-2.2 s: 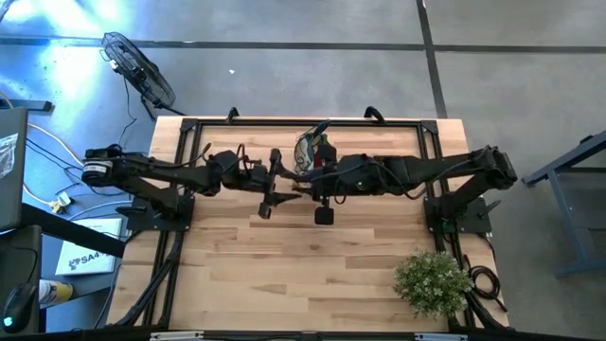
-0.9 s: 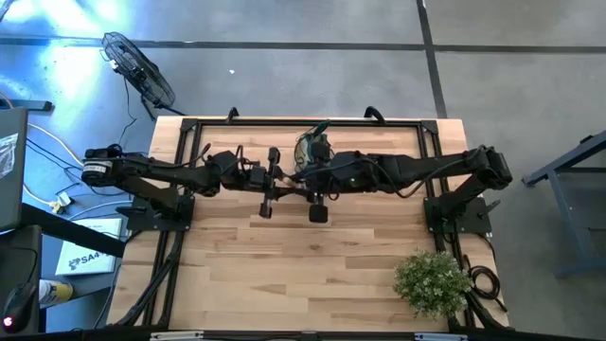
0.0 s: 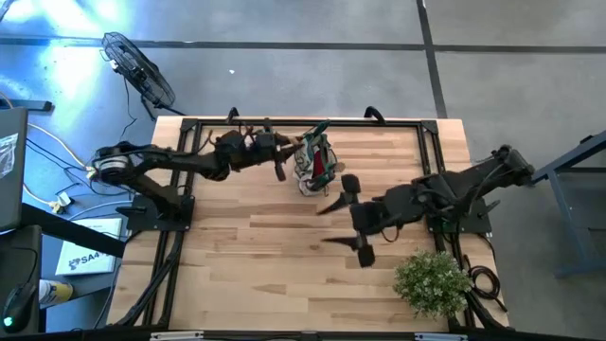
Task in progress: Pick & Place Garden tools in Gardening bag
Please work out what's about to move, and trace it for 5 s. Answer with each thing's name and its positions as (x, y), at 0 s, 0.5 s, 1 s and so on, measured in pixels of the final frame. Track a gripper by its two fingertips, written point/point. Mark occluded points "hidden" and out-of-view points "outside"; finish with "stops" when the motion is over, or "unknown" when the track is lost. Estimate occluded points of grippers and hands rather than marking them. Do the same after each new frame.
small wooden-handled garden tool: (297, 142) (307, 134) (307, 138) (303, 136) (300, 134) (303, 136) (302, 141) (301, 143) stops
robot's left gripper: (303, 139)/(304, 143) (316, 132)/(317, 136) (314, 135)/(315, 139) (307, 132)/(308, 135) (307, 129)/(309, 133) (310, 133)/(311, 136) (307, 137)/(308, 141) (306, 139)/(307, 142) (304, 134)/(308, 144) (298, 126)/(303, 137) (262, 109)/(268, 121)
robot's right gripper: (322, 241)/(317, 218) (323, 236)/(320, 215) (325, 236)/(323, 215) (326, 236)/(324, 215) (326, 235)/(324, 214) (325, 233)/(324, 213) (326, 234)/(325, 214) (326, 234)/(325, 214) (326, 234)/(325, 214) (326, 234)/(325, 214) (326, 228)/(325, 207)

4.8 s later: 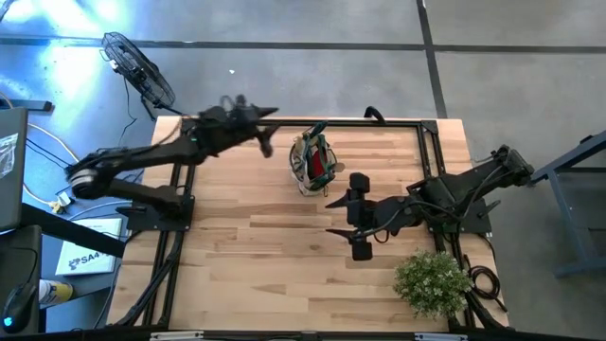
robot's left gripper: (281, 110)/(288, 121) (245, 117)/(250, 128) (217, 132)/(217, 132) (186, 144)/(186, 144) (200, 155)/(200, 155) (216, 163)/(216, 163) (229, 166)/(229, 166) (231, 169)/(231, 169) stops
robot's right gripper: (326, 229)/(326, 209) (320, 226)/(319, 207) (332, 190)/(332, 188) (378, 174)/(378, 174) (384, 178)/(384, 178) (378, 181)/(378, 181) (375, 188)/(375, 188) (375, 190)/(375, 190) (382, 191)/(382, 191) (384, 194)/(384, 194) (381, 197)/(381, 197)

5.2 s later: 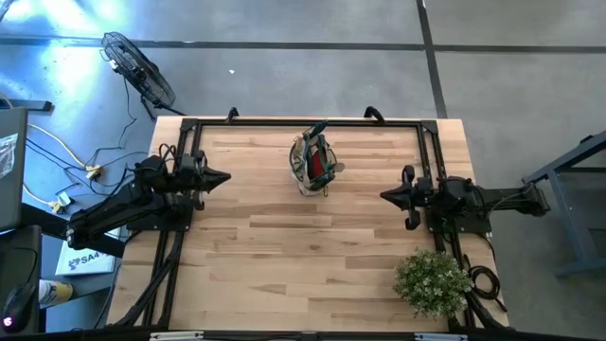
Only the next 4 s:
robot's left gripper: (232, 176)/(232, 176) (236, 168)/(236, 168) (237, 167)/(237, 167) (237, 168)/(237, 168) (241, 200)/(241, 200) stops

